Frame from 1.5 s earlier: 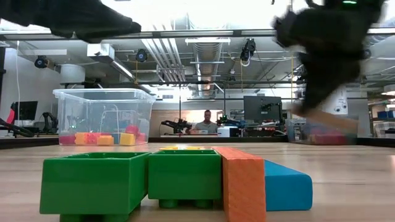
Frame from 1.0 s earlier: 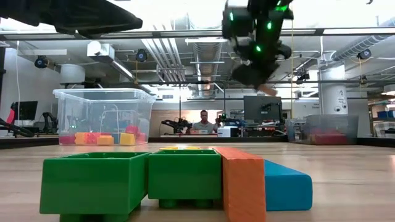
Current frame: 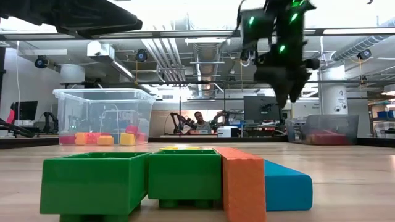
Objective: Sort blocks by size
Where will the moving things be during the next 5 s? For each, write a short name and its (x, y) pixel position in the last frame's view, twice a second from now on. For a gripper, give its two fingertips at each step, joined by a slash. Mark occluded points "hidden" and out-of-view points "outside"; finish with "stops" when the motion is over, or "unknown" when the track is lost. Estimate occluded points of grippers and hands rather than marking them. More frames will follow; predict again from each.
yellow wooden block: hidden hidden hidden hidden hidden (394, 159) (394, 159) (350, 143) (239, 102) (271, 108) (315, 101)
left gripper: (142, 24)/(136, 22) (142, 23)/(136, 19) (142, 22)/(136, 17) (142, 22)/(136, 16) (142, 22)/(136, 17) (142, 23)/(136, 19) (141, 26)/(136, 21) (141, 27)/(135, 22) (140, 28)/(135, 23) (140, 31)/(134, 28) (140, 32)/(133, 28)
right gripper: (281, 107)/(293, 102) outside outside outside outside outside outside outside (235, 105)/(249, 99) (266, 110)/(278, 105) (310, 105)/(317, 94)

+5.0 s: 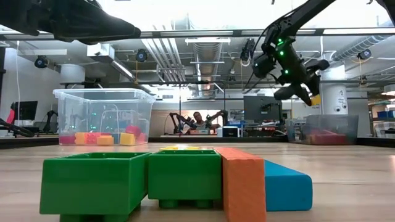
yellow wooden block: (315, 101) (320, 111) (325, 122) (328, 130) stops
orange wooden block: (239, 184) (239, 184) (239, 184) (239, 184) (239, 184) (216, 176) (195, 167) (191, 164) stops
green toy brick: (94, 186) (94, 186) (94, 186) (94, 186) (94, 186) (78, 186) (64, 186) stops
green toy brick: (185, 178) (185, 178) (185, 178) (185, 178) (185, 178) (166, 176) (152, 175) stops
yellow toy brick: (180, 165) (180, 165) (180, 165) (180, 165) (180, 165) (170, 165) (161, 165) (159, 165) (161, 164) stops
left gripper: (140, 32)/(133, 28) (135, 21)/(117, 33) (129, 11)/(101, 39) (126, 14)/(92, 48) (131, 69)/(116, 74) (138, 83)/(127, 81) (147, 88)/(136, 86) (159, 109)/(149, 98) (166, 125)/(155, 114) (152, 101)/(140, 96) (151, 133)/(160, 123)
right gripper: (310, 105)/(317, 94) (300, 83)/(302, 81) (290, 62)/(288, 68) (275, 54)/(272, 67) (241, 104)/(247, 110) (208, 127)/(217, 130) (184, 125)/(193, 126) (186, 75)/(194, 79) (191, 53)/(199, 59) stops

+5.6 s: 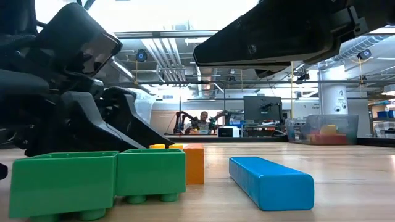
blue wooden block: (273, 184) (273, 184) (273, 184) (273, 184) (273, 184) (273, 184) (273, 184) (273, 184) (273, 184) (276, 184) (286, 184)
yellow toy brick: (167, 163) (165, 142) (157, 117) (123, 74) (107, 72) (113, 116) (120, 138) stops
left gripper: (159, 163)/(178, 149) (159, 144)/(170, 131) (152, 120)/(158, 109) (123, 75)/(128, 69) (105, 73)/(113, 71) (107, 86)/(117, 83) (109, 70)/(114, 63) (103, 54)/(104, 43) (104, 55)/(104, 46) (107, 54)/(107, 47) (107, 54)/(107, 47)
right gripper: (194, 55)/(202, 62) (194, 56)/(202, 62) (195, 57)/(202, 64) (196, 60)/(204, 67) (194, 61)/(202, 69) (193, 62)/(201, 70) (194, 77)/(201, 82) (191, 89)/(201, 97) (194, 126)/(205, 124) (193, 166)/(204, 154) (188, 177)/(199, 163)

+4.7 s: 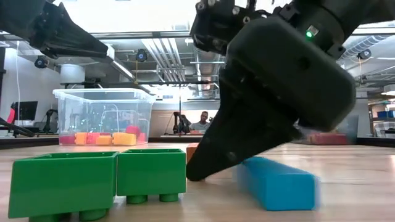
orange wooden block: (197, 162) (195, 162) (193, 155) (200, 116) (256, 87) (304, 93) (307, 99) (309, 106) (309, 110) stops
blue wooden block: (278, 184) (288, 184) stops
right gripper: (189, 175)/(202, 163) (187, 177)/(197, 163) (185, 167)/(193, 155) (186, 122)/(200, 114) (244, 93)/(265, 81) (293, 101)/(315, 85) (298, 108)/(317, 90) (301, 115)/(319, 96) (301, 120)/(318, 101) stops

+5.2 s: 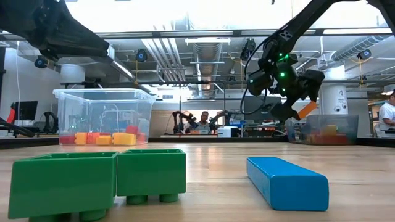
orange wooden block: (307, 110) (306, 114) (305, 115) (304, 107) (304, 99) (303, 104) (302, 102) (305, 99) (307, 96) (305, 122) (304, 128)
left gripper: (108, 52)/(109, 44) (108, 53)/(109, 45) (108, 54)/(109, 46) (108, 54)/(109, 47) (108, 54)/(109, 47) (108, 54)/(109, 47) (108, 54)/(109, 47) (108, 55)/(109, 47) (108, 55)/(109, 47) (108, 55)/(109, 47) (106, 59)/(102, 52)
right gripper: (299, 120)/(315, 101) (297, 123)/(314, 106) (296, 124)/(313, 107) (296, 116)/(312, 99) (297, 108)/(310, 90) (296, 113)/(309, 95) (295, 111)/(308, 93) (296, 107)/(312, 91) (297, 102)/(316, 89) (286, 78)/(304, 79) (279, 75)/(288, 87)

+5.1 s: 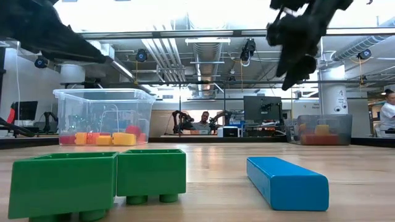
green toy brick: (64, 186) (64, 186) (64, 186) (64, 186) (64, 186) (64, 186) (64, 186) (64, 186) (66, 186) (75, 184) (92, 92)
left gripper: (105, 60)/(101, 54) (79, 49)/(94, 53) (52, 37)/(87, 52) (39, 49)/(87, 64) (12, 93)/(89, 104) (12, 208)/(94, 150) (54, 188)/(112, 145) (83, 184)/(123, 145) (86, 217)/(120, 162) (97, 208)/(114, 159) (112, 108)/(114, 84)
right gripper: (278, 76)/(285, 89) (306, 42)/(286, 67) (334, 8)/(287, 44) (318, 9)/(282, 63) (294, 44)/(278, 97) (308, 31)/(288, 94) (296, 28)/(282, 89) (294, 28)/(281, 87) (293, 28)/(281, 87) (288, 30)/(278, 86) (260, 46)/(262, 79)

